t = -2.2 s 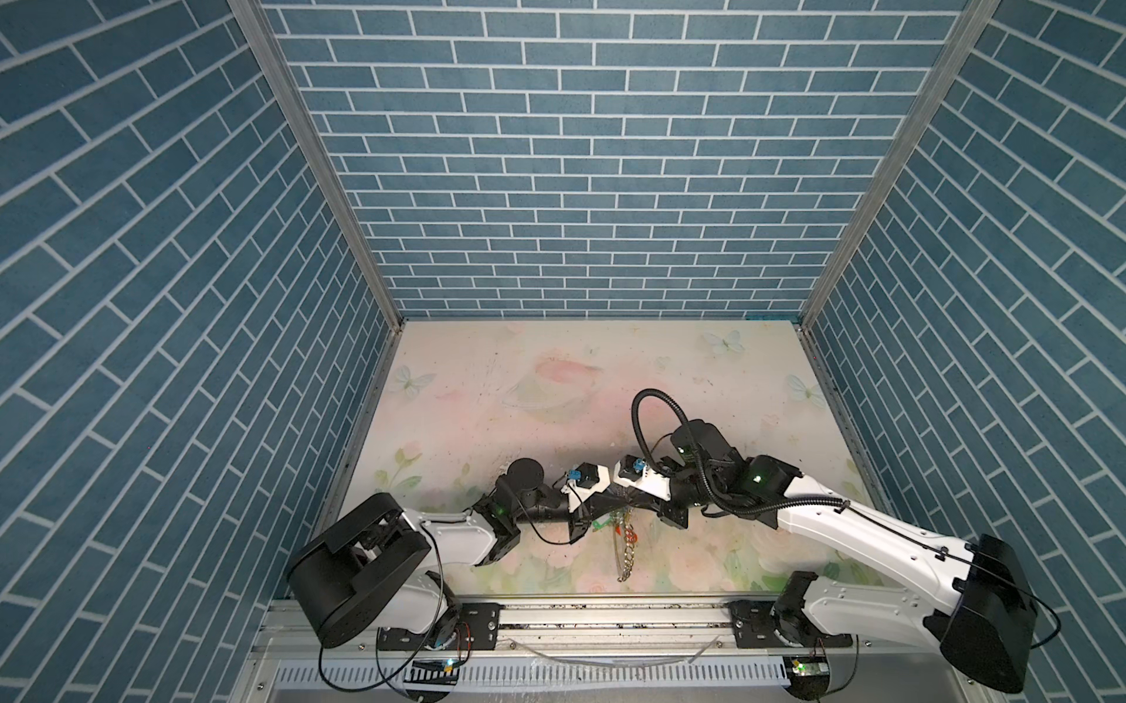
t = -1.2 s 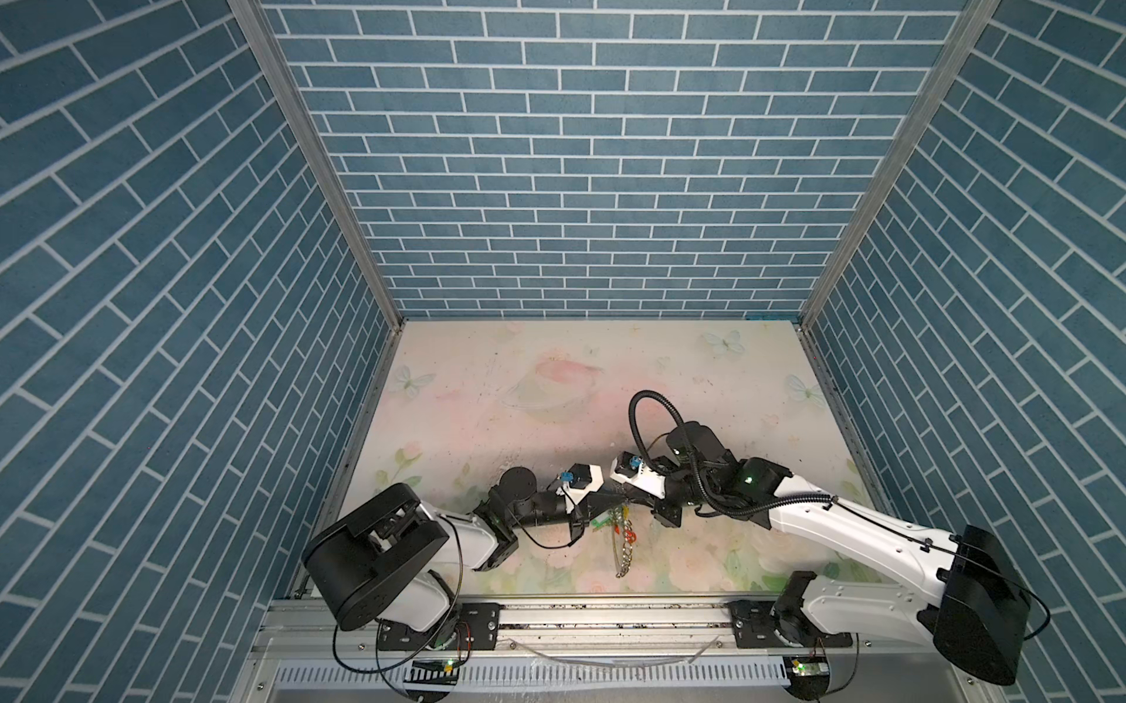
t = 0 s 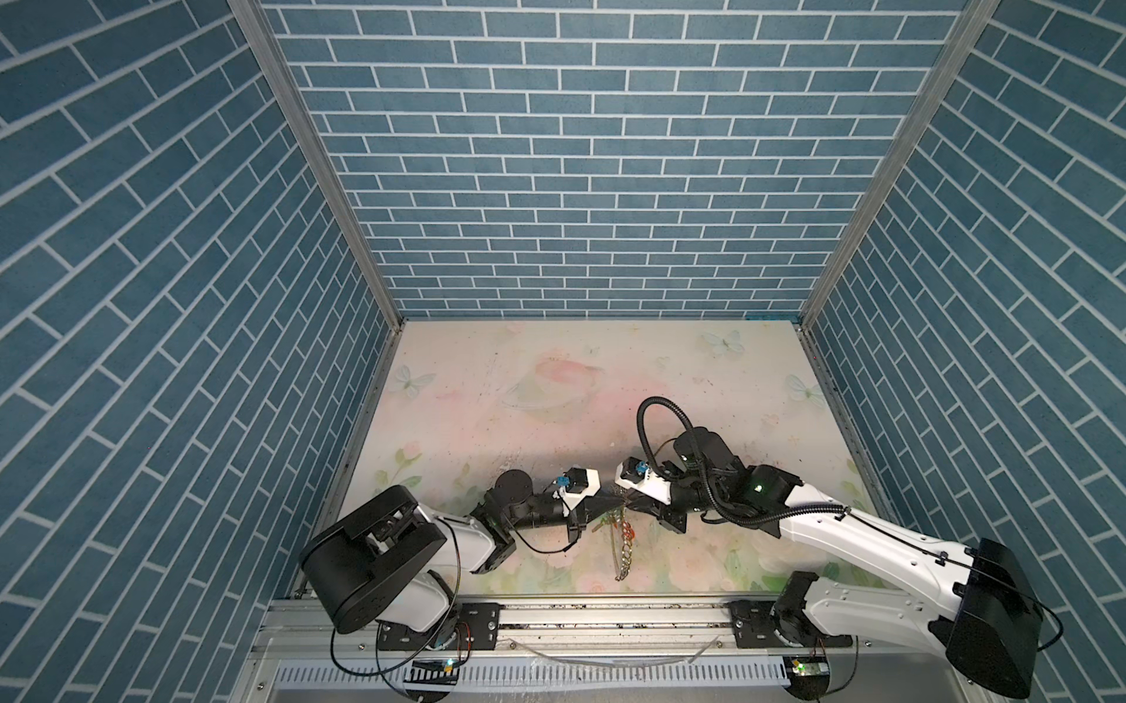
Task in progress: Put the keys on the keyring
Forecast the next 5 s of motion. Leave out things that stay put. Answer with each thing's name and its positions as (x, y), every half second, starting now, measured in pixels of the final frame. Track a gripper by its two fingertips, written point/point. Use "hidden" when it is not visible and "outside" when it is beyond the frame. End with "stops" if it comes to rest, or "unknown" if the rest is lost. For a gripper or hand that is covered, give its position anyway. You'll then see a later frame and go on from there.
key with red tag: (628, 531) (613, 523) (603, 518) (611, 522) (618, 527) stops

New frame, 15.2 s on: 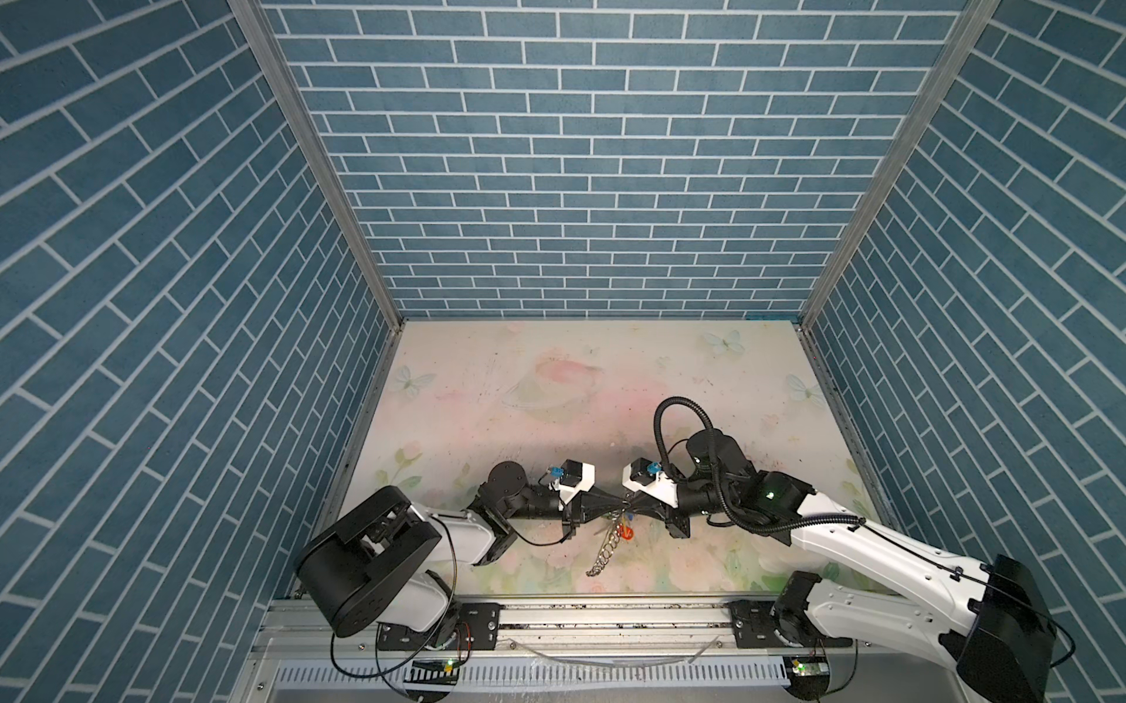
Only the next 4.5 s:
large metal keyring plate: (611, 540) (642, 547) (639, 517) (623, 521) (624, 516) (627, 512) (631, 501) (646, 460) (632, 436) (625, 431)
key with red tag: (626, 531) (616, 534) (616, 525) (613, 517) (614, 517) (614, 516) (613, 500) (617, 441) (617, 425) (612, 418)
key with green tag: (614, 517) (602, 529) (603, 520) (595, 515) (594, 515) (593, 515) (591, 515) hidden hidden hidden
robot's left gripper: (625, 504)/(625, 505) (627, 511)/(627, 511) (622, 490)/(623, 491) (615, 484)/(615, 485) (615, 479)/(615, 480) (615, 478)/(615, 479) (611, 462)/(615, 468) (588, 438)/(607, 446) (581, 462)/(598, 459) (597, 446)/(609, 441)
robot's right gripper: (627, 508)/(627, 508) (626, 506)/(626, 506) (643, 478)/(646, 470) (640, 482)/(655, 460) (620, 505)/(636, 490) (622, 502)/(627, 498) (627, 491)/(630, 490) (658, 458)/(660, 458) (648, 436)/(649, 437) (642, 430)/(643, 431)

